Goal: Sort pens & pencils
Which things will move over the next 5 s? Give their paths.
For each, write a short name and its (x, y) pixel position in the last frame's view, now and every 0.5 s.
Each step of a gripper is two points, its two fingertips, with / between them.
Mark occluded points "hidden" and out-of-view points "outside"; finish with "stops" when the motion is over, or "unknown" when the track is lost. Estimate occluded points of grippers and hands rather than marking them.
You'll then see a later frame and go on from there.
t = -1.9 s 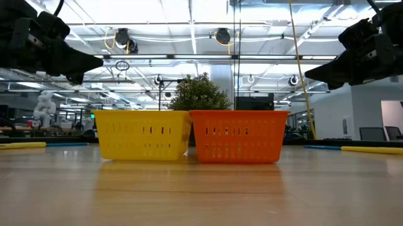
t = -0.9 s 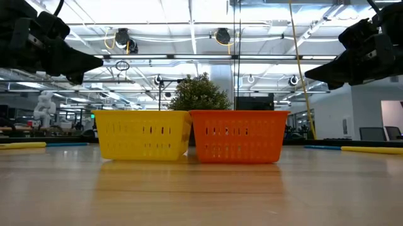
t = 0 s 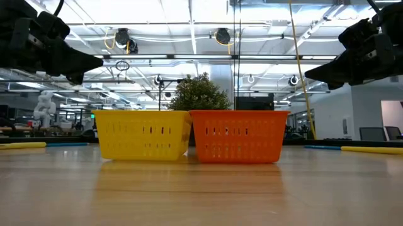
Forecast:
robot's left gripper: (102, 63)/(101, 62) (102, 63)/(101, 62) (102, 63)/(101, 62) (102, 63)/(101, 62) (102, 63)/(101, 62) (102, 61)/(101, 60) (104, 38)/(102, 37) (121, 45)/(121, 43) (128, 53)/(128, 52) (100, 104)/(105, 103) (79, 136)/(88, 137)
robot's right gripper: (309, 83)/(309, 83) (309, 83)/(309, 83) (309, 83)/(309, 83) (309, 83)/(309, 83) (309, 83)/(309, 83) (309, 83)/(309, 83) (309, 83)/(309, 83) (308, 79)/(308, 79) (306, 21)/(306, 21) (280, 48)/(278, 52) (279, 50)/(276, 56)

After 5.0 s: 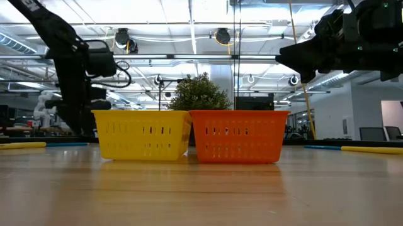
blue pen: (67, 144) (67, 144) (67, 144) (67, 145) (67, 145) (63, 146) (63, 146) (62, 146) (62, 146) (62, 146) (73, 131)
yellow pen: (21, 146) (21, 146) (21, 146) (21, 146) (21, 146) (15, 148) (11, 149) stops
robot's left gripper: (79, 136)/(88, 137) (78, 141)/(87, 143) (76, 145)/(84, 148) (80, 150)/(88, 150) (87, 150)/(90, 150) (92, 150)/(93, 150) (100, 145)/(100, 145) (112, 132)/(113, 132) (111, 142)/(115, 142) (106, 149)/(109, 149) (103, 150)/(103, 150)

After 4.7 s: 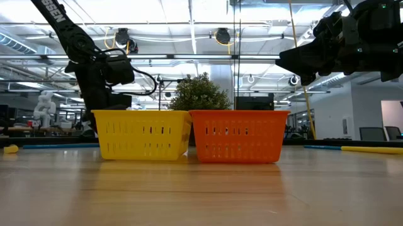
blue pen: (62, 146) (80, 121) (98, 96) (115, 71) (123, 54) (128, 50) (132, 51) (152, 62) (158, 85) (153, 109) (153, 123)
robot's left gripper: (104, 150)/(105, 150) (104, 148)/(104, 148) (122, 120)/(122, 120) (148, 46)/(148, 46) (142, 5)/(142, 5) (136, 6)/(136, 6) (140, 8)/(140, 8) (184, 5)/(184, 5) (180, 35)/(180, 35) (179, 51)/(178, 51) (185, 58)/(181, 58)

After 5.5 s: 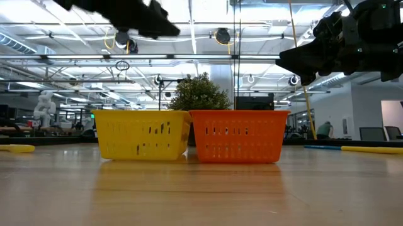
blue pen: (338, 148) (338, 148) (338, 148) (338, 148) (338, 148) (338, 148) (338, 148) (338, 148) (344, 143) (342, 147) (313, 111)
robot's left gripper: (176, 28)/(170, 24) (142, 13)/(140, 7) (130, 25)/(127, 19) (131, 30)/(129, 24) (131, 33)/(128, 28) (131, 33)/(128, 28) (131, 34)/(128, 28) stops
robot's right gripper: (279, 54)/(276, 60) (279, 53)/(276, 59) (279, 52)/(276, 58) (278, 93)/(280, 98) (317, 125)/(324, 126) (335, 116)/(342, 116) (359, 128)/(363, 126) (373, 139)/(377, 138) (377, 148)/(378, 147) (378, 147)/(378, 146) (370, 139)/(370, 139)

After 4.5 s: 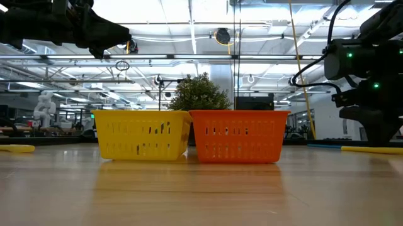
blue pen: (342, 147) (313, 111) (284, 76) (256, 40) (276, 2) (264, 6) (213, 56) (211, 57) (203, 69) (187, 91) (174, 102)
robot's left gripper: (131, 36)/(128, 31) (131, 36)/(128, 31) (131, 36)/(128, 31) (131, 36)/(128, 31) (129, 29)/(125, 23) (129, 29)/(125, 23) (129, 26)/(125, 21) (130, 25)/(126, 19) stops
robot's right gripper: (378, 147)/(378, 146) (370, 139)/(370, 139) (331, 122)/(331, 122) (268, 56)/(268, 56) (279, 26)/(279, 26) (272, 42)/(272, 42) (251, 80)/(251, 80) (247, 60)/(247, 60) (247, 56)/(247, 56) (228, 70)/(229, 71) (229, 80)/(231, 82)

